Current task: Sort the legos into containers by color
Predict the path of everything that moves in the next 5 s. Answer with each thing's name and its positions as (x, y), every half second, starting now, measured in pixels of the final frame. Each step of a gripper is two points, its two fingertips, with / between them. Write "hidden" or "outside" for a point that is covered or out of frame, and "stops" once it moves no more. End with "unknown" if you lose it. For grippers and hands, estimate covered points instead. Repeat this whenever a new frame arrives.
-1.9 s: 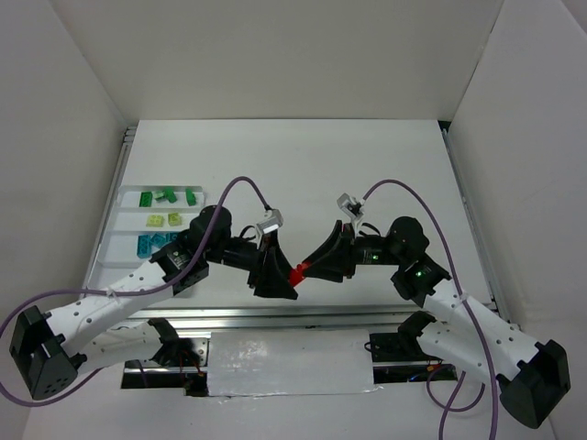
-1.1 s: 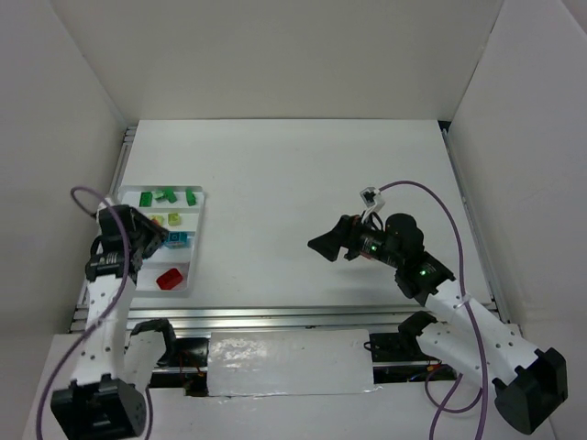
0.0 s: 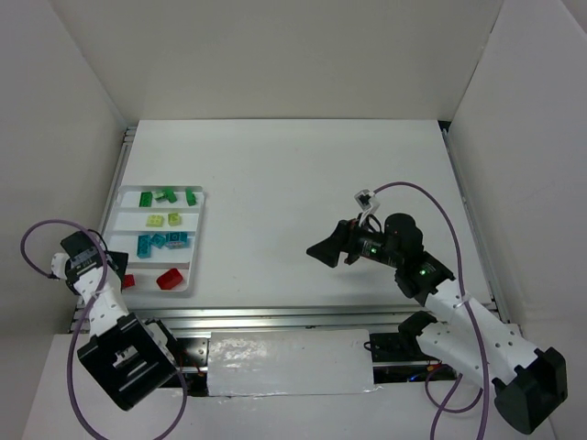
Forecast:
red rectangular lego brick: hidden (367, 253) (367, 253) (352, 249) (313, 239) (311, 258) (303, 251) (243, 206) (154, 264) (135, 280) (135, 280)
lime green lego brick: hidden (369, 250) (369, 250) (356, 248) (319, 240) (322, 259) (322, 257) (327, 250) (327, 253) stops
robot's left gripper: (118, 288)/(123, 265) (114, 262)/(126, 233) (155, 238)/(176, 220) (163, 236)/(184, 220) (249, 234)/(263, 233) (303, 250)/(304, 261) (311, 251)/(312, 256) (242, 201)/(246, 202) (136, 272)/(140, 260) (125, 287)/(128, 274) (119, 289)/(125, 258)
robot's right gripper: (308, 249)/(324, 242) (321, 225)/(346, 234) (356, 233)/(381, 249) (363, 237)/(373, 243) (316, 238)/(322, 240) (320, 261)/(319, 253) (318, 257)/(316, 251) (324, 251)/(324, 244) (323, 254)/(324, 248) stops

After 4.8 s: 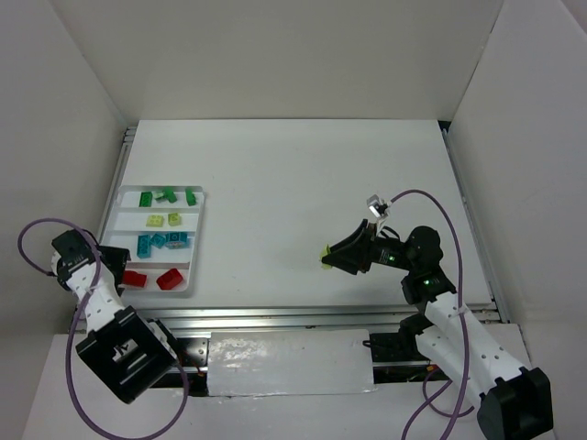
lime green lego brick: (327, 257) (323, 250) (311, 250) (304, 259) (302, 252) (272, 241) (166, 224) (143, 222) (136, 222) (132, 222) hidden
robot's left gripper: (121, 289)/(126, 261) (134, 242)/(148, 218) (248, 229)/(255, 238) (301, 265)/(299, 284) (310, 263)/(311, 272) (298, 243)/(301, 251) (154, 212)/(162, 203) (133, 225)/(139, 214) (130, 229)/(138, 215) (126, 225)/(137, 202) (222, 189)/(253, 188)
robot's right gripper: (323, 257)/(324, 251) (319, 250)/(321, 246) (309, 249)/(308, 245) (301, 260)/(298, 253) (300, 256)/(299, 247) (303, 250)/(305, 233) (317, 234)/(327, 227) (314, 238)/(326, 231) (311, 240)/(323, 234) (308, 240)/(321, 235) (352, 200)/(380, 203)

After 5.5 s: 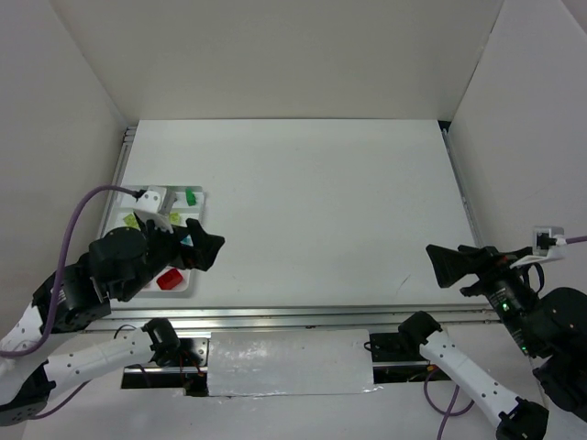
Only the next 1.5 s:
robot's left gripper: (193, 228)/(225, 236) (150, 226)/(185, 230) (100, 224)/(138, 222) (42, 228)/(82, 218)
robot's right gripper: (429, 241)/(459, 242) (442, 264)/(472, 261) (430, 262)/(461, 260) (441, 259)/(473, 259)

